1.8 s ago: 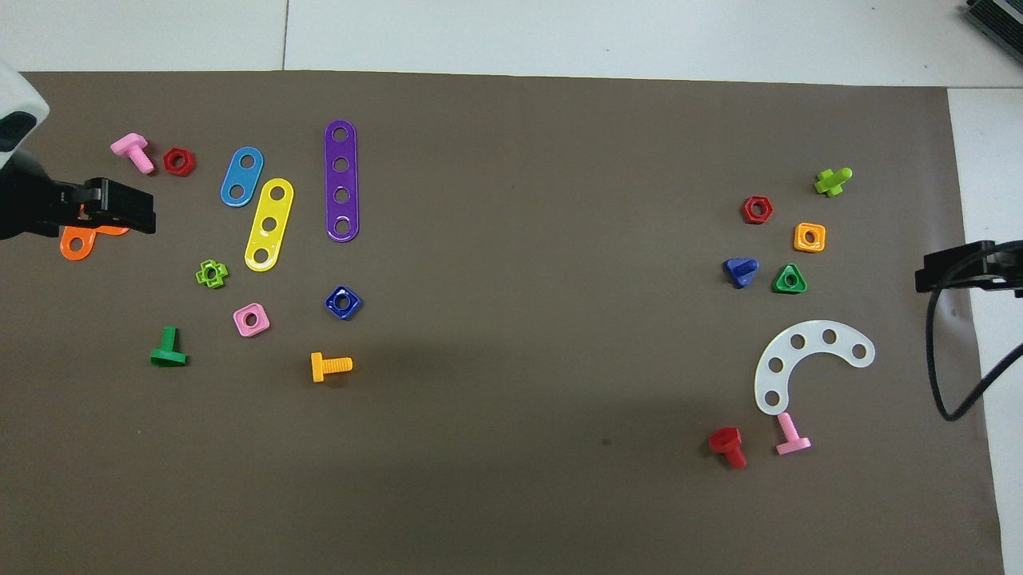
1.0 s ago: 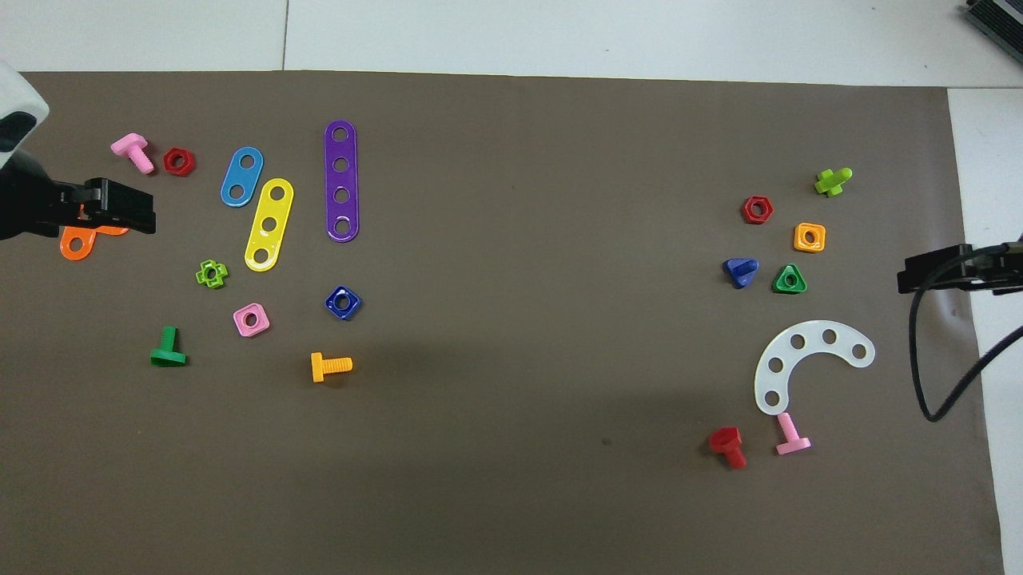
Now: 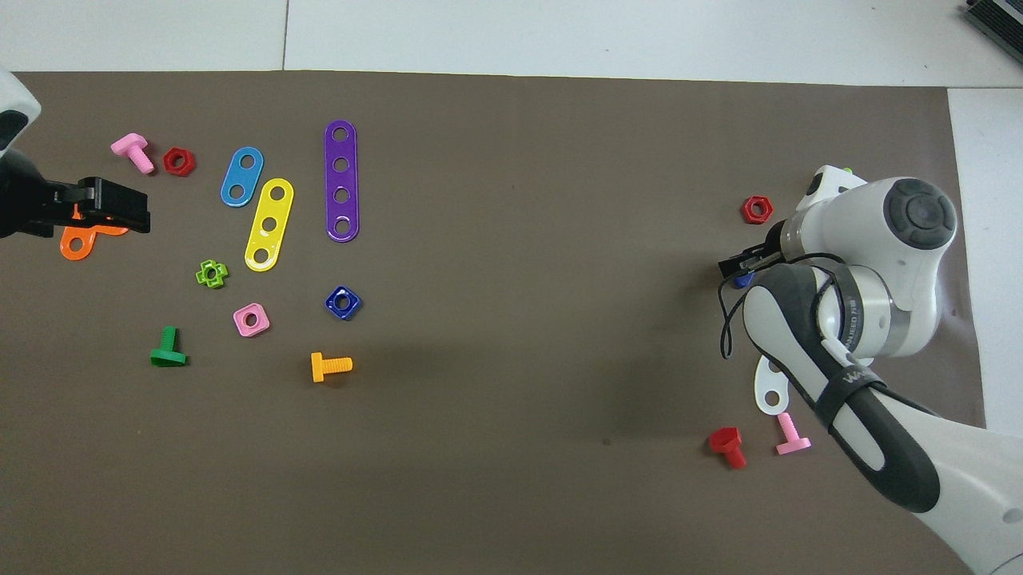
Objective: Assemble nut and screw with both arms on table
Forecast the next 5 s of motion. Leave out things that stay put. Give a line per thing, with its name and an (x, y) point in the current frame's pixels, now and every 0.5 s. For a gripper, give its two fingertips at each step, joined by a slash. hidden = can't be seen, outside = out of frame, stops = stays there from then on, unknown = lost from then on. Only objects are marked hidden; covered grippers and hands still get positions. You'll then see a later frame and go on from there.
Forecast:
blue triangular-head screw: (740, 272) (740, 269) (737, 265) (685, 241) (647, 224) hidden hidden hidden (465, 262) stops
robot's left gripper: (138, 220)/(45, 225) (135, 221)/(43, 226) (136, 221)/(44, 227) (137, 223)/(47, 228) (138, 223)/(50, 229) (145, 232)/(58, 238) (192, 242)/(115, 247) (272, 254)/(207, 252) (307, 274)/(252, 260) (352, 295)/(309, 271) (359, 315)/(323, 288)
robot's right gripper: (774, 247)/(727, 266) (756, 266)/(735, 276) (748, 266)/(738, 270) (740, 241)/(729, 244) (606, 237)/(592, 237) (504, 269)/(492, 268) (468, 265)/(456, 264) (468, 271)/(453, 270) (533, 238)/(471, 230) (756, 187)/(680, 174) (926, 235)/(844, 226)

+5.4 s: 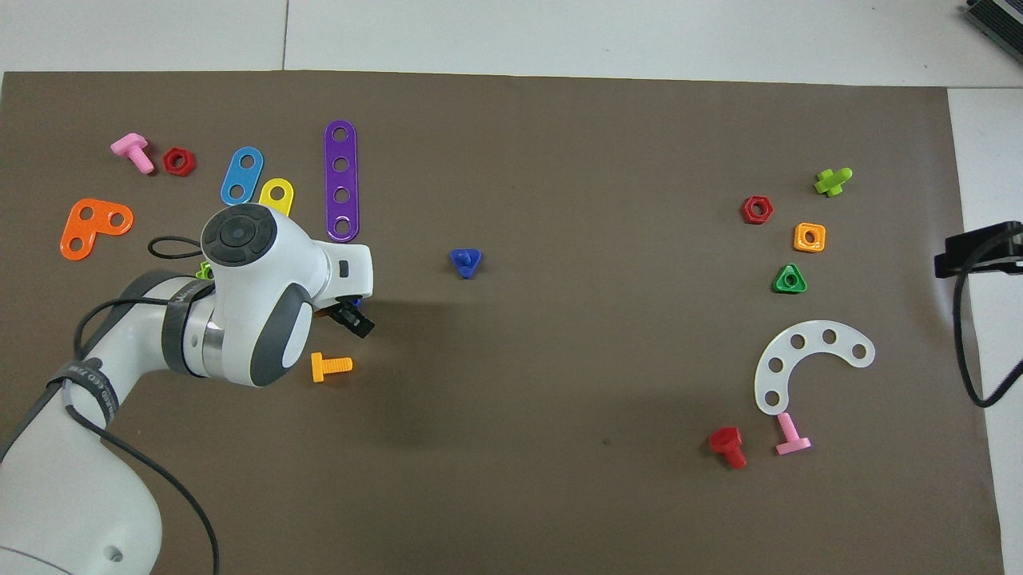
blue square nut: (342, 302) hidden hidden (353, 305) (350, 289) (390, 277) (450, 273) (460, 258) stops
robot's left gripper: (359, 321)/(323, 292) (365, 325)/(330, 295) (363, 322)/(335, 298) (357, 317)/(337, 300) (357, 298)/(331, 290) (407, 277)/(377, 279) (477, 273)/(448, 276) (473, 257)/(445, 261) (474, 247)/(446, 252) (474, 250)/(446, 255) (475, 257)/(448, 262)
robot's right gripper: outside/(944, 265) outside/(940, 293) outside/(939, 297) outside/(937, 295) stops

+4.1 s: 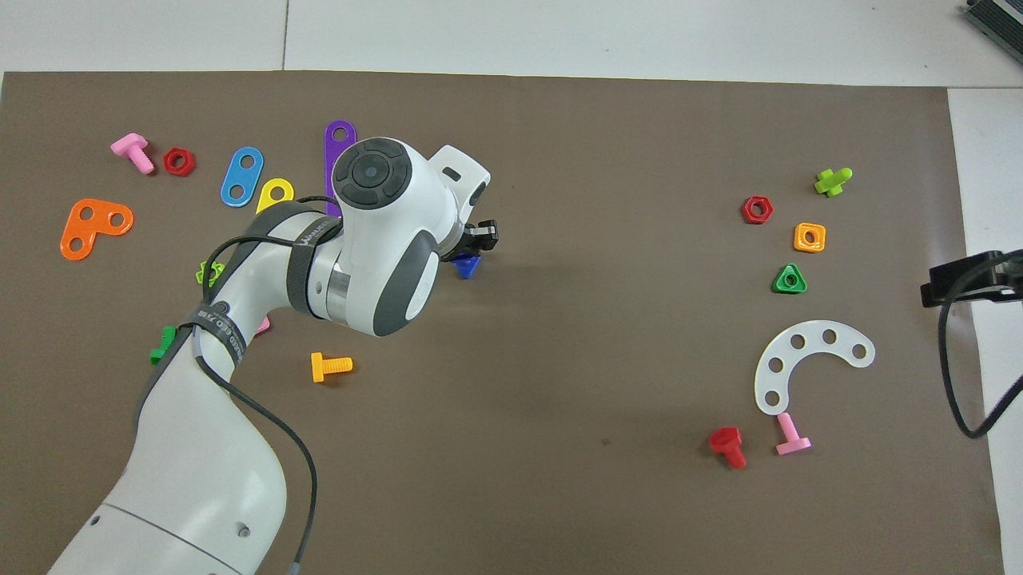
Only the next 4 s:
robot's left gripper: (474, 247)/(446, 252) (474, 252)/(447, 257) (475, 258)/(448, 262) (485, 255)/(433, 264) (383, 214)/(320, 229) (155, 242)/(82, 241) (71, 268)/outside (108, 287)/(17, 277) (104, 283)/(13, 274)

